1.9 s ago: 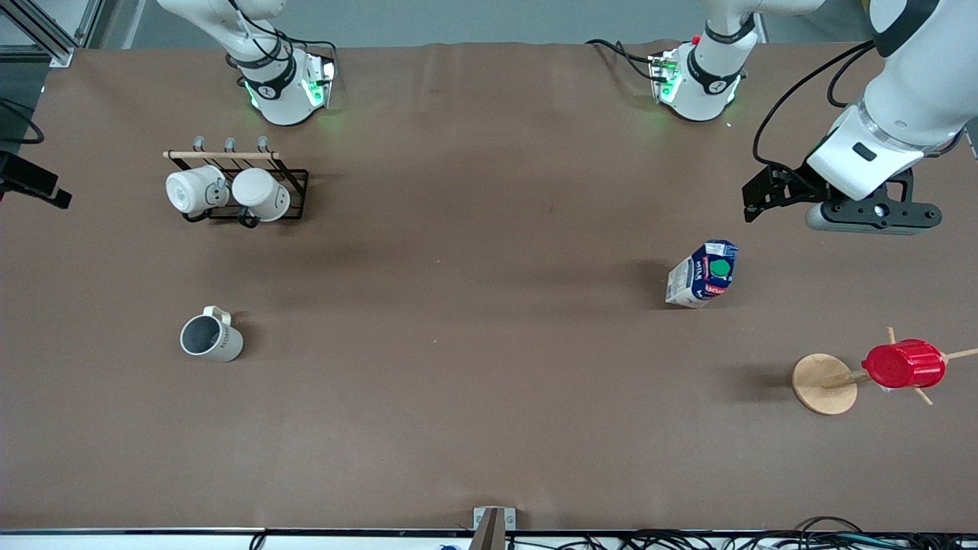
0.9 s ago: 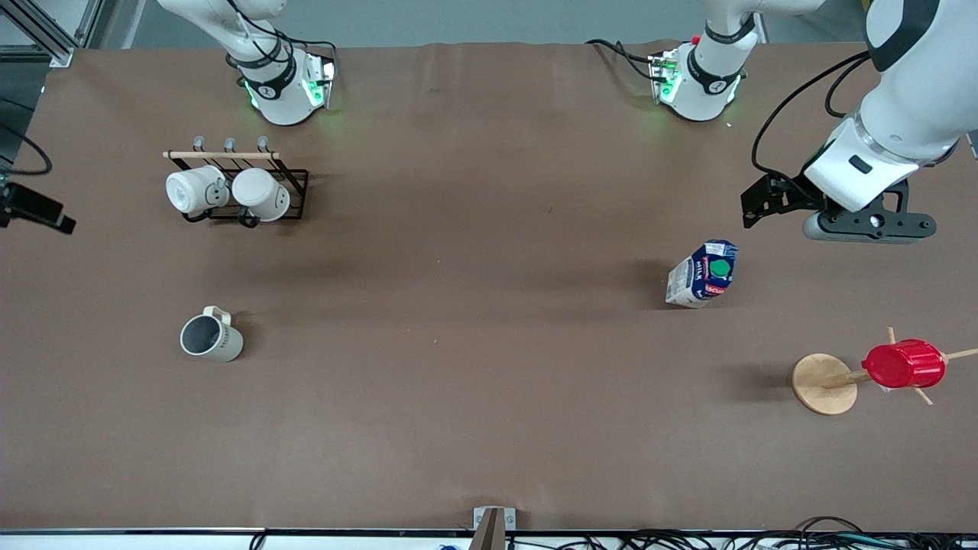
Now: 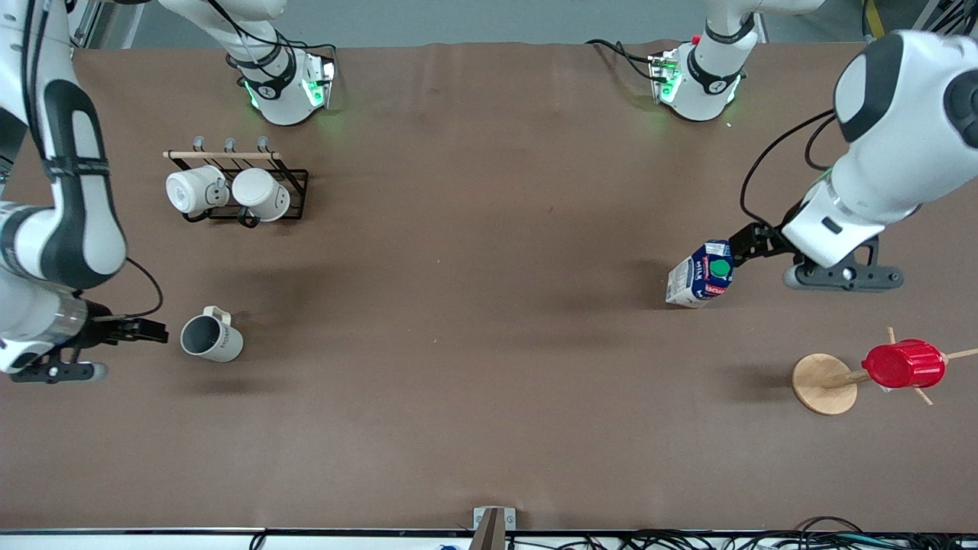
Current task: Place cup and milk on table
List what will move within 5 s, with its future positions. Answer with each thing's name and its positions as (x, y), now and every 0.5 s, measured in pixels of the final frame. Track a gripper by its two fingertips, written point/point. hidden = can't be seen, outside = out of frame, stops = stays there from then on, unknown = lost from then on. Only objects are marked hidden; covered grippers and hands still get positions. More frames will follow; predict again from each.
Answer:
grey mug: (211, 335) (211, 335) (211, 335) (207, 344) (256, 329) (377, 301) (455, 292) (479, 287) (489, 282) (500, 277) (501, 277)
blue and white milk carton: (701, 275) (701, 275) (701, 275) (701, 275) (701, 275) (701, 275) (701, 275) (699, 283) (697, 293) (694, 302) (631, 290)
robot's left gripper: (736, 262)/(793, 264) (712, 295)/(762, 297) (698, 295)/(746, 297) (692, 288)/(738, 290) (690, 283)/(734, 286) (689, 280)/(732, 283) (689, 280)/(732, 283) (693, 281)/(727, 283) (706, 284)/(721, 285) (692, 297)/(707, 298) (614, 292)/(629, 294)
robot's right gripper: (115, 339)/(161, 337) (153, 342)/(196, 338) (172, 345)/(200, 343) (185, 349)/(187, 349) (226, 335)/(228, 335) (359, 305)/(361, 305) (442, 296)/(444, 296) (478, 280)/(480, 280) (478, 283)/(491, 280) (455, 289)/(497, 280) (237, 288)/(290, 296)

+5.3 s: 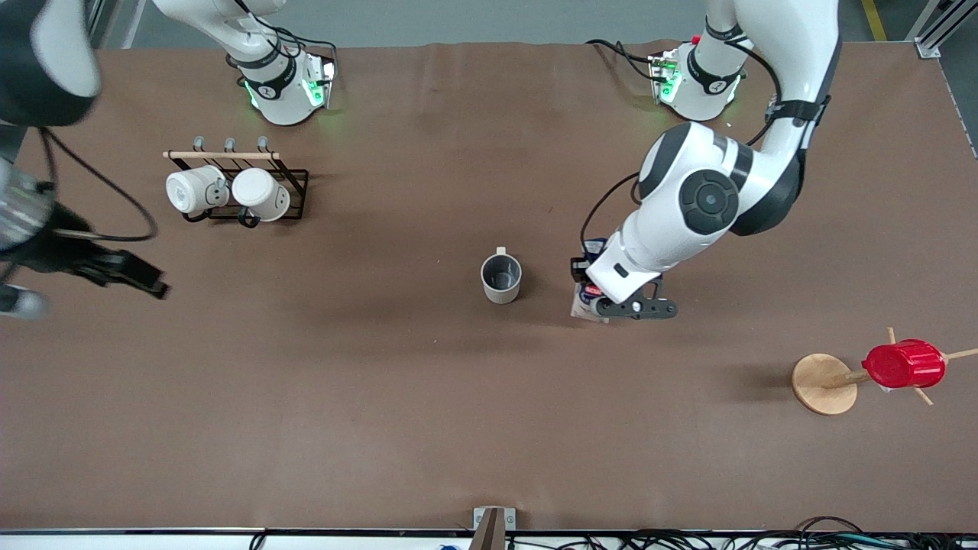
blue and white milk carton: (593, 281) (558, 272) (548, 268) stops
robot's left gripper: (583, 282)/(598, 283) (545, 276)/(559, 277) (535, 273)/(548, 273) (534, 273)/(547, 273) (537, 275)/(551, 275) (539, 275)/(555, 274) (539, 282)/(584, 281) (612, 306)/(662, 302) (695, 288)/(750, 287) (767, 254)/(827, 257) (781, 214)/(841, 219)
robot's right gripper: (114, 281)/(167, 292) outside/(57, 223) outside/(61, 209) stops

